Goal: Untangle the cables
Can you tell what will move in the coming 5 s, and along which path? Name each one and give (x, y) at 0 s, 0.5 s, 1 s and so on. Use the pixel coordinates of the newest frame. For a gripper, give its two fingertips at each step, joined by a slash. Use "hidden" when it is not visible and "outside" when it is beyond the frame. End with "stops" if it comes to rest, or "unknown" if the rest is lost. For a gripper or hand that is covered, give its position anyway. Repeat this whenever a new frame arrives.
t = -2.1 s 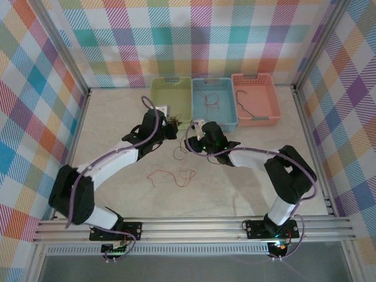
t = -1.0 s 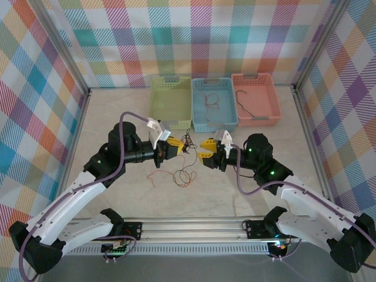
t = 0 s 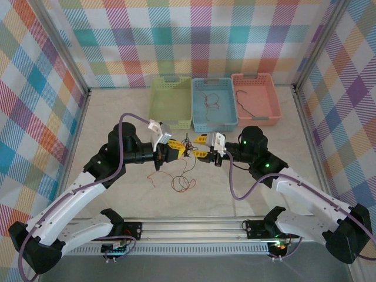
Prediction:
thin black cable: (188, 146) (190, 139) (204, 132) (218, 133) (235, 135) (253, 134) (265, 132) (244, 129) (236, 127) (221, 108) (198, 73)
thin black cable: (184, 170) (188, 163) (186, 158) (172, 159) (155, 160) (144, 159) (138, 159) (155, 162) (159, 164) stops
thin orange cable: (177, 173) (177, 171) (175, 169) (166, 168) (154, 167) (145, 171) (140, 175) (147, 176) (148, 176) stops
robot's left gripper: (185, 148)/(185, 149) (182, 144)/(182, 144) (170, 147)/(170, 147) (152, 146)/(152, 146) (127, 145)/(127, 145) (106, 145)/(107, 145) (130, 141)/(131, 141) (152, 140)/(152, 140) (152, 142)/(152, 143) (148, 145)/(148, 145) (148, 147)/(148, 147)
robot's right gripper: (192, 152)/(194, 143) (201, 134)/(201, 134) (239, 117)/(240, 117) (263, 117)/(263, 117) (279, 122)/(280, 122) (297, 129)/(297, 130) (278, 119)/(278, 119) (258, 112)/(258, 112) (248, 100)/(248, 100) (232, 71)/(232, 71) (203, 37)/(203, 37)

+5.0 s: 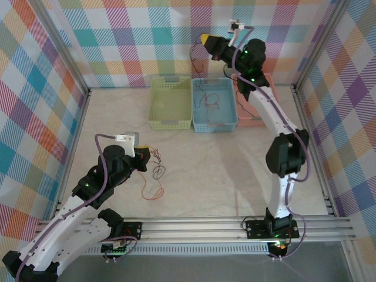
thin black cable: (198, 73) (170, 76) (172, 106) (167, 112) stops
thin black cable: (158, 164) (158, 165) (158, 166) (160, 167) (172, 165) (177, 159) (176, 150) (176, 133) (177, 134) (177, 139) (183, 130)
thin orange cable: (150, 176) (152, 177) (152, 178) (155, 179) (156, 177) (159, 175) (161, 168) (163, 157) (161, 175) (162, 173) (177, 151)
robot's left gripper: (148, 147)/(148, 147) (148, 148)/(148, 148) (149, 150)/(150, 150) (158, 152)/(158, 152) (170, 141)/(170, 141) (172, 140)/(172, 140) (174, 141)/(174, 141) (166, 139)/(166, 139) (146, 137)/(146, 137) (157, 126)/(157, 127) (162, 108)/(162, 108)
robot's right gripper: (202, 37)/(202, 37) (182, 43)/(182, 43) (173, 79)/(175, 79) (180, 92)/(187, 90) (189, 142)/(194, 133) (171, 145)/(175, 134) (169, 125)/(174, 119) (191, 119)/(196, 118) (210, 122)/(212, 121) (208, 127)/(218, 121) (226, 135)/(238, 129)

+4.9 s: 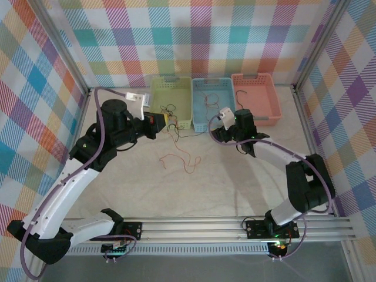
thin black cable: (182, 130) (188, 126) (174, 135) (184, 136) (173, 141) (182, 136) (173, 140) (182, 136) (183, 132) (224, 128) (236, 128)
thin orange cable: (179, 152) (169, 147) (172, 153) (174, 153) (174, 153) (173, 154) (174, 154) (174, 154) (173, 153) (157, 145) (153, 151)
robot's left gripper: (166, 116)/(166, 116) (161, 105)/(161, 105) (170, 109)/(170, 109) (173, 111)/(173, 111) (173, 111)/(173, 111) (173, 113)/(173, 113) (173, 113)/(173, 113) (173, 113)/(173, 113) (170, 115)/(170, 115) (141, 113)/(142, 113) (132, 113)/(133, 113)
robot's right gripper: (214, 130)/(226, 122) (226, 130)/(238, 123) (198, 146)/(202, 132) (184, 138)/(186, 126) (178, 140)/(181, 129) (184, 144)/(187, 132) (182, 147)/(183, 135) (181, 147)/(182, 137) (184, 140)/(184, 139) (228, 129)/(228, 129) (242, 128)/(242, 128)

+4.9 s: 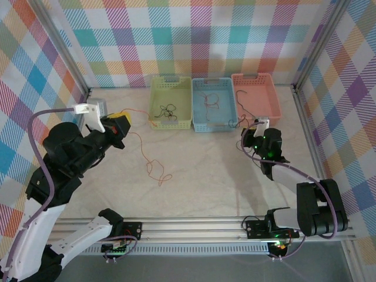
thin black cable: (239, 128) (227, 127) (222, 132) (211, 141) (200, 122) (183, 87) (176, 93) (178, 96) stops
thin orange cable: (149, 147) (165, 160) (168, 160) (172, 164) (174, 165) (171, 165) (170, 166) (169, 163) (168, 162) (168, 160) (174, 148)
robot's left gripper: (129, 113)/(129, 113) (154, 121)/(154, 121) (164, 130)/(164, 130) (168, 137)/(168, 137) (173, 139)/(173, 139) (166, 138)/(167, 138) (164, 140)/(164, 140) (165, 136)/(165, 136) (163, 131)/(163, 131) (160, 130)/(160, 130) (155, 130)/(157, 130)
robot's right gripper: (243, 128)/(244, 128) (234, 124)/(234, 124) (227, 127)/(227, 126) (215, 139)/(215, 139) (212, 128)/(212, 128) (188, 78)/(188, 78) (174, 88)/(182, 86) (194, 129)/(201, 116) (182, 156)/(184, 138) (173, 171)/(172, 157) (171, 159)/(171, 158)

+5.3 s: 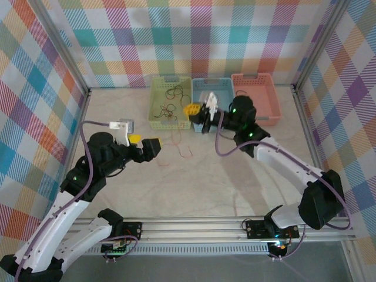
thin orange cable: (177, 141) (187, 68) (206, 85) (210, 93) (211, 99) (211, 104) stops
robot's left gripper: (140, 136)/(159, 138) (133, 146)/(153, 146) (135, 147)/(155, 148) (136, 147)/(155, 147) (136, 147)/(156, 148) (137, 148)/(156, 148) (130, 144)/(151, 142) (121, 136)/(143, 135) (116, 138)/(136, 136) (122, 138)/(141, 138) (121, 139)/(140, 138)
robot's right gripper: (184, 111)/(184, 110) (196, 53)/(196, 52) (206, 50)/(207, 50) (209, 58)/(209, 58) (215, 65)/(216, 65) (214, 74)/(216, 73) (221, 82)/(231, 81) (239, 131)/(259, 129) (248, 135)/(268, 135) (251, 135)/(271, 136) (251, 135)/(270, 136)

